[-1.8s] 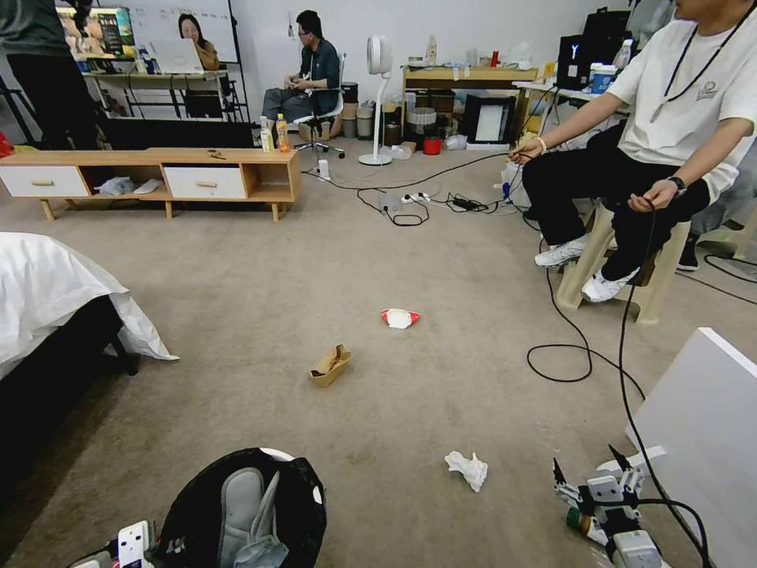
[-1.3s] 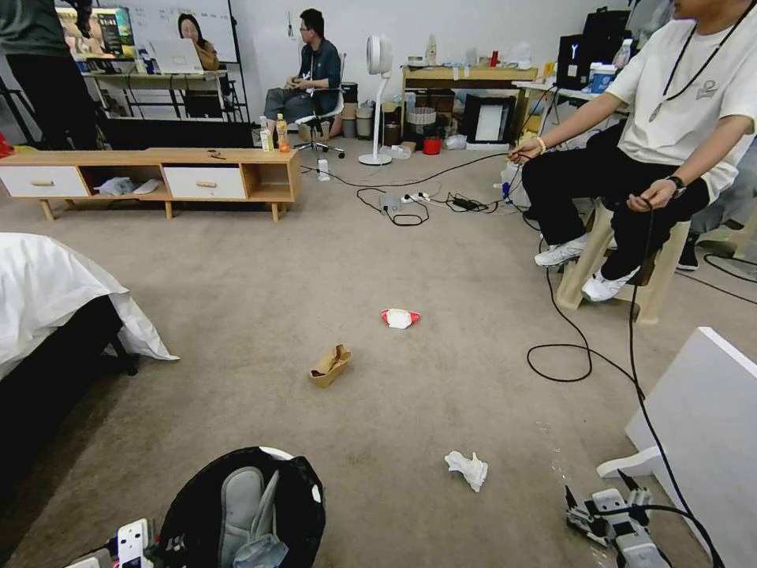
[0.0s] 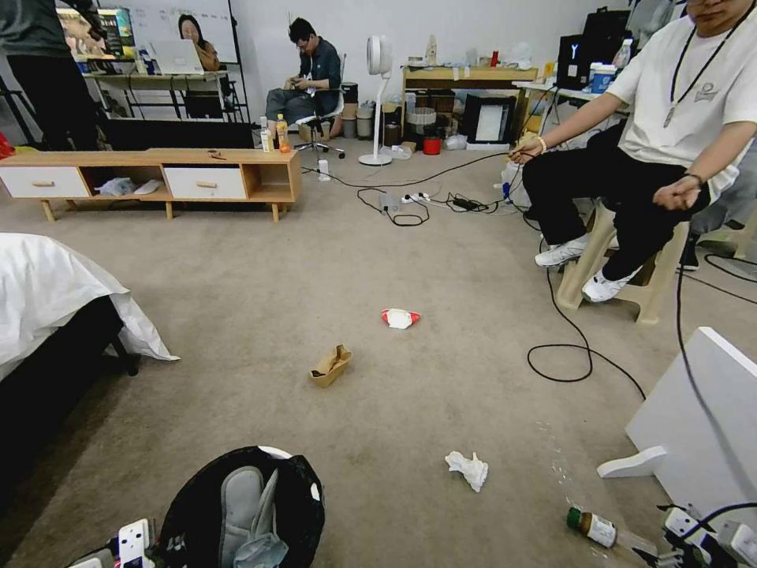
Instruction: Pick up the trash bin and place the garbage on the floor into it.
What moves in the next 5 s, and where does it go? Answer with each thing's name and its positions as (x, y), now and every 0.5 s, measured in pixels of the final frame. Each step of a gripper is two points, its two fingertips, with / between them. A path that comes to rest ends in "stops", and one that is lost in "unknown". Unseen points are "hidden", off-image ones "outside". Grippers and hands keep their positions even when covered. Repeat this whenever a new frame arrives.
robot's right gripper: (664, 510)/(637, 552) (665, 517)/(636, 556) (648, 520)/(619, 555) (648, 528)/(619, 562) (640, 521)/(611, 553) (633, 522)/(603, 553) (619, 529)/(604, 543) (614, 534)/(602, 545) (612, 532)/(603, 541) (608, 496)/(598, 505) (613, 502)/(600, 514)

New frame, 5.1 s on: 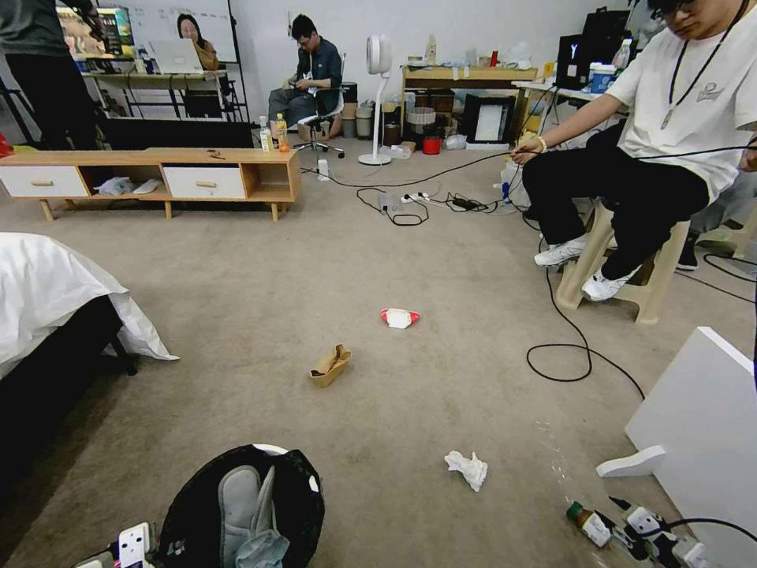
trash bin with black liner: (241, 517) (241, 516) (239, 516) (238, 516) (237, 516) (235, 516) (232, 517) (236, 516) (235, 515) (234, 511) (236, 499)
plastic bottle with green cap: (604, 537) (604, 537) (604, 537) (604, 537) (604, 537) (598, 536) (591, 535) (593, 542) (579, 490) (548, 430) (466, 399)
robot's left gripper: (182, 538)/(183, 537) (182, 537)/(183, 537) (181, 537)/(182, 537) (179, 541)/(181, 540) (179, 542)/(181, 541) (176, 542)/(178, 542) (174, 544)/(175, 543) (177, 541)/(178, 540) (176, 537)/(178, 537) (172, 524)/(173, 523) (167, 503)/(169, 503)
robot's right gripper: (617, 503)/(601, 518) (636, 510)/(604, 541) (631, 520)/(598, 550) (630, 529)/(597, 558) (631, 531)/(597, 559) (611, 534)/(589, 552) (604, 541)/(587, 554) (600, 543)/(589, 552) (591, 497)/(580, 505) (555, 415)/(543, 424) (473, 341)/(460, 349)

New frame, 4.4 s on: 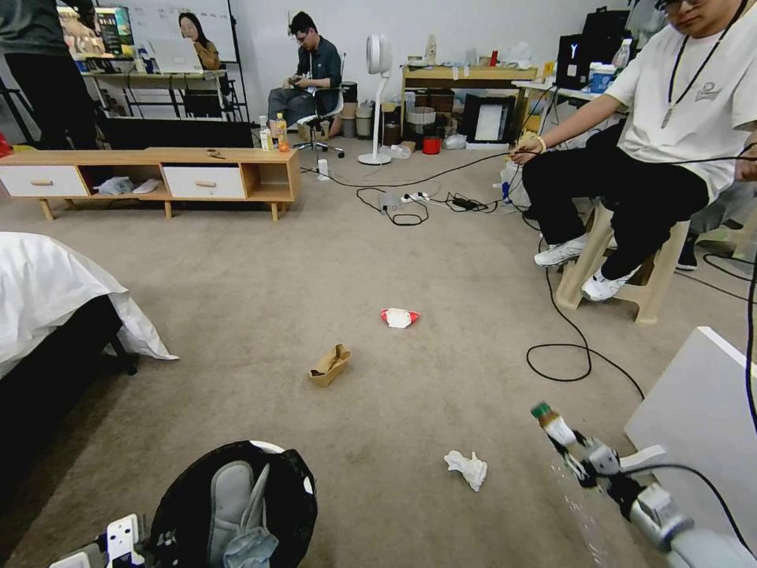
trash bin with black liner: (234, 514) (235, 502) (237, 490) (238, 479) (237, 475) (236, 470) (236, 466) (241, 465) (242, 470) (240, 471) (237, 473)
plastic bottle with green cap: (564, 437) (483, 405) (401, 373) (329, 354) (297, 385) (264, 416) (241, 442) (250, 454) (261, 456) (255, 490) (249, 519)
robot's left gripper: (173, 528)/(174, 527) (168, 509)/(169, 508) (175, 483)/(176, 483) (178, 477)/(179, 476) (178, 471)/(179, 470) (178, 466)/(179, 466) (178, 462)/(179, 462) (184, 461)/(185, 461) (185, 462)/(186, 461) (181, 466)/(182, 465) (179, 471)/(180, 471)
robot's right gripper: (563, 430)/(552, 438) (489, 347)/(476, 355) (415, 335)/(402, 343) (317, 354)/(304, 365) (264, 384)/(251, 398) (250, 424)/(237, 439) (242, 446)/(229, 461) (254, 455)/(242, 469) (269, 457)/(253, 477) (287, 438)/(251, 482) (291, 419)/(252, 463)

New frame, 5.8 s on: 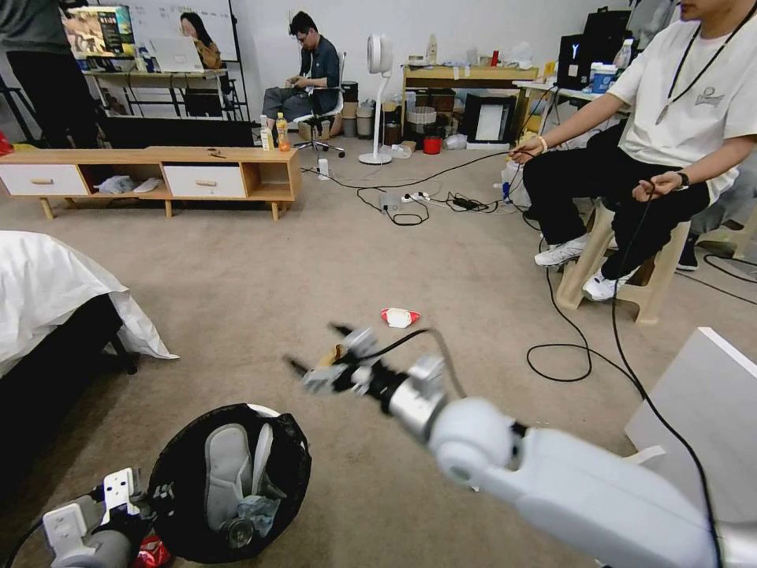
trash bin with black liner: (229, 483) (225, 488) (224, 495) (227, 497) (231, 496) (232, 497) (231, 498) (226, 499) (221, 500) (216, 502) (212, 497)
plastic bottle with green cap: (240, 529) (235, 538) (236, 549) (240, 551) (244, 549) (245, 551) (244, 553) (239, 554) (234, 556) (229, 559) (228, 551)
crumpled white tissue: hidden (467, 471) (467, 471) (467, 471) (467, 471) (467, 471) (481, 476) (498, 483) (515, 490) (529, 496) (529, 496)
robot's left gripper: (171, 480)/(173, 479) (162, 488)/(164, 487) (160, 499)/(161, 499) (163, 500)/(165, 500) (169, 499)/(170, 499) (169, 502)/(171, 501) (168, 503)/(170, 502) (164, 505)/(165, 505) (158, 508)/(159, 507) (151, 510)/(152, 510) (150, 506)/(151, 505)
robot's right gripper: (324, 339)/(279, 373) (468, 238)/(415, 255) (639, 243)/(564, 247) (670, 297)/(583, 303) (622, 364)/(544, 365) (619, 366)/(542, 367) (618, 367)/(542, 369) (618, 369)/(542, 370) (619, 367)/(543, 369) (614, 364)/(539, 368) (612, 362)/(538, 366)

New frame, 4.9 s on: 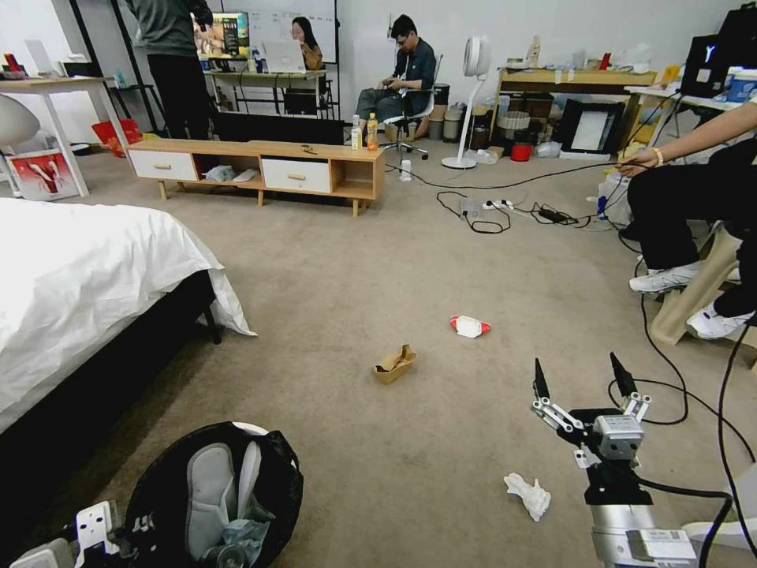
trash bin with black liner: (214, 501) (202, 483) (190, 459) (184, 438) (184, 423) (167, 420) (147, 419) stops
plastic bottle with green cap: (229, 556) (222, 531) (217, 503) (215, 480) (218, 463) (204, 459) (188, 458) stops
robot's left gripper: (150, 509)/(151, 508) (137, 490)/(138, 489) (126, 466)/(127, 465) (109, 455)/(111, 454) (128, 437)/(129, 436) (102, 437)/(103, 437) (81, 438)/(82, 437) (75, 441)/(76, 440) (76, 440)/(77, 439) stops
robot's right gripper: (613, 362)/(538, 366) (609, 363)/(535, 369) (608, 367)/(534, 373) (607, 367)/(534, 373) (613, 372)/(539, 377) (617, 372)/(542, 378) (615, 371)/(541, 377) (611, 372)/(537, 379) stops

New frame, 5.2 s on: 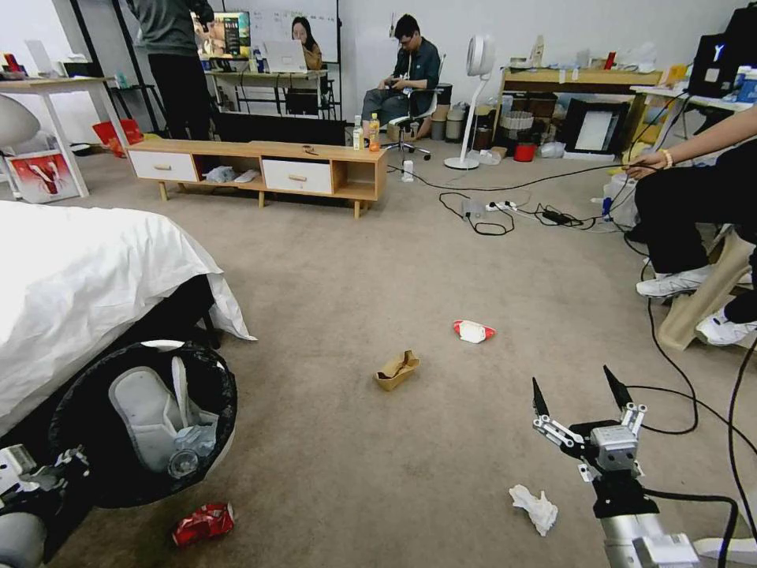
trash bin with black liner: (143, 424) (149, 430) (155, 433) (153, 438) (152, 442) (151, 446) (150, 450) stops
plastic bottle with green cap: (184, 464) (188, 470) (193, 473) (190, 477) (188, 481) (187, 484) (186, 488) stops
robot's left gripper: (80, 443)/(81, 443) (85, 449)/(86, 448) (92, 451)/(93, 450) (89, 455)/(90, 454) (90, 461)/(91, 460) (85, 468)/(86, 467) (85, 472)/(86, 471) stops
robot's right gripper: (606, 374)/(535, 384) (598, 430)/(538, 444) (580, 463)/(532, 486) (580, 480)/(537, 504) (558, 493)/(518, 514) (545, 489)/(508, 508) (549, 495)/(512, 514) (560, 504)/(523, 522) (562, 503)/(524, 520) (552, 504)/(524, 518) (539, 513)/(530, 518)

